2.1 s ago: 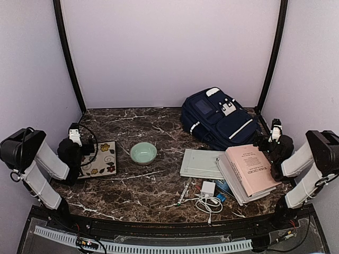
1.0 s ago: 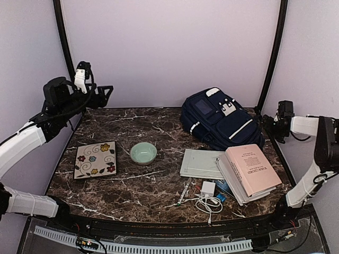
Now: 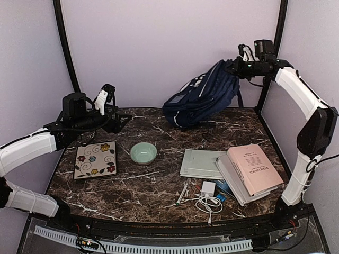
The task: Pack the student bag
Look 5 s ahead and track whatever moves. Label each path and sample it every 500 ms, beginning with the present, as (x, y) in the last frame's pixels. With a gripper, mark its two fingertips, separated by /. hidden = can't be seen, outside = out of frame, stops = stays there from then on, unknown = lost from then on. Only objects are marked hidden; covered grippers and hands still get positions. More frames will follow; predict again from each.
navy blue backpack: (204, 96) (190, 86) (195, 91) (189, 131) (181, 141) (178, 141) (178, 143) (178, 143) (177, 141) (176, 140) (174, 141)
robot's left gripper: (119, 109)/(131, 117) (120, 108)/(132, 116) (126, 86)/(132, 93) (136, 84)/(136, 90) (161, 111)/(150, 118) (156, 102)/(141, 111) (158, 117)/(156, 120) (149, 127)/(148, 129) (152, 120)/(151, 121) (147, 121)/(147, 122) (142, 127)/(142, 129)
robot's right gripper: (226, 69)/(227, 71) (217, 51)/(218, 52) (239, 65)/(239, 63) (245, 95)/(244, 92) (236, 96)/(235, 93) (229, 93)/(228, 91) (225, 96)/(225, 93) (224, 92)/(223, 89) (225, 89)/(225, 78) (240, 71)/(244, 58) (233, 121)/(238, 116)

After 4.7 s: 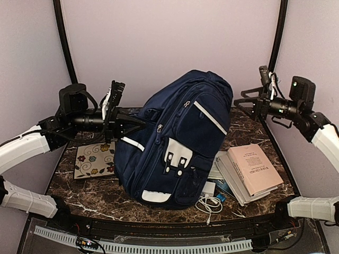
navy blue backpack: (174, 140) (174, 142) (172, 140) (182, 130) (193, 128) (197, 130) (198, 131) (198, 130) (192, 123) stops
robot's left gripper: (145, 123)/(145, 125) (141, 130)/(141, 132) (140, 133)/(140, 135) (151, 140)/(150, 142) (165, 153)/(159, 177) (158, 121)/(155, 155) (181, 130)/(184, 155) (189, 134)/(189, 134) (174, 107)/(174, 107) (175, 98)/(175, 98) (182, 111)/(182, 111)
robot's right gripper: (235, 102)/(241, 94) (233, 120)/(234, 113) (226, 105)/(224, 101) (224, 76)/(224, 76) (220, 75)/(220, 75) (220, 77)/(220, 77) (218, 78)/(217, 78) (218, 78)/(218, 73) (240, 72)/(250, 71) (220, 94)/(228, 86) (196, 98)/(214, 94)

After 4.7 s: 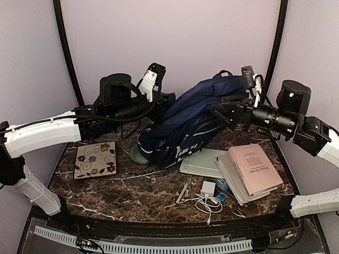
navy blue backpack: (190, 122) (191, 124) (193, 127) (197, 129) (201, 126) (205, 123) (210, 120) (214, 117) (219, 115) (223, 112) (227, 109)
pale green bowl: (142, 153) (142, 153) (142, 153) (141, 152) (138, 149) (135, 146) (132, 143) (129, 140) (126, 137) (123, 134) (120, 131)
thick pink book: (255, 169) (255, 169) (255, 169) (256, 169) (258, 170) (260, 170) (262, 171) (264, 171) (266, 172) (268, 172) (270, 173)
robot's left gripper: (175, 99)/(175, 99) (183, 113)/(184, 113) (196, 109)/(196, 109) (198, 110)/(198, 110) (206, 118)/(206, 118) (198, 118)/(208, 129) (156, 131)/(165, 141) (152, 176)/(152, 176) (147, 171)/(147, 171) (142, 157)/(142, 157) (142, 145)/(142, 145)
robot's right gripper: (211, 108)/(222, 100) (196, 92)/(215, 88) (217, 104)/(235, 94) (222, 102)/(241, 97) (208, 89)/(226, 93) (226, 94)/(227, 94) (242, 60)/(243, 61) (243, 60)/(245, 60) (237, 62)/(239, 62) stops

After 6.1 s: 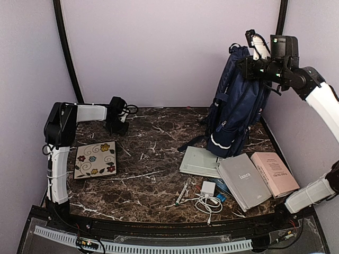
navy blue backpack: (237, 103) (223, 105) (170, 106) (165, 122) (169, 131) (171, 136) (172, 139) stops
robot's left gripper: (122, 132)/(122, 132) (137, 122)/(138, 122) (141, 115)/(147, 135) (153, 141)/(157, 161) (154, 147)/(154, 147) (154, 139)/(154, 139) stops
robot's right gripper: (236, 63)/(238, 63) (212, 63)/(214, 63) (174, 56)/(176, 57) (180, 83)/(181, 83) (194, 90)/(195, 92) (217, 86)/(233, 92) (174, 132)/(182, 133) (161, 135)/(168, 136) (159, 136)/(164, 138) (159, 140)/(164, 142) (162, 141)/(162, 142)

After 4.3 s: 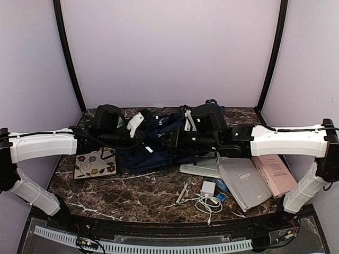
navy blue backpack: (172, 139) (171, 139) (173, 139) (176, 139) (169, 136) (164, 134) (163, 134) (163, 133) (163, 134) (163, 132) (162, 140)
robot's left gripper: (153, 141)/(153, 141) (153, 141)/(153, 141) (152, 140)/(153, 140) (156, 142)/(156, 143) (155, 96)/(158, 115) (174, 111)/(175, 112) (174, 104)/(177, 109) (176, 107)/(176, 108) (170, 114)/(171, 115) (164, 108)/(165, 109) (164, 110)/(164, 111)
robot's right gripper: (161, 139)/(167, 141) (159, 142)/(160, 142) (185, 138)/(186, 138) (210, 130)/(210, 131) (191, 113)/(191, 113) (184, 109)/(185, 109) (184, 110)/(185, 110) (192, 109)/(192, 109) (212, 104)/(212, 104) (202, 91)/(203, 91) (208, 95)/(214, 97)

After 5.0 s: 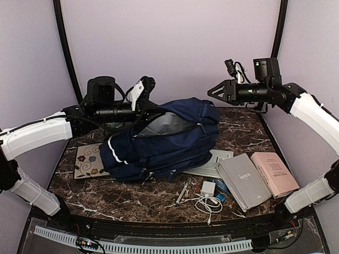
robot's left gripper: (163, 109)/(164, 110) (165, 110)/(165, 111) (165, 112)/(166, 113) (166, 114)/(167, 114) (166, 114)/(167, 115) (166, 115)/(167, 116) (166, 115)/(166, 116) (166, 115)/(166, 116) (166, 115)/(167, 116) (166, 116)/(167, 117) (165, 119)/(165, 120)
robot's right gripper: (208, 93)/(213, 96) (219, 115)/(222, 113) (200, 134)/(203, 132) (202, 129)/(205, 126) (198, 134)/(198, 133) (210, 131)/(210, 131) (209, 135)/(211, 132) (197, 138)/(200, 133) (193, 135)/(194, 134) (201, 133)/(202, 132) (219, 131)/(220, 130)

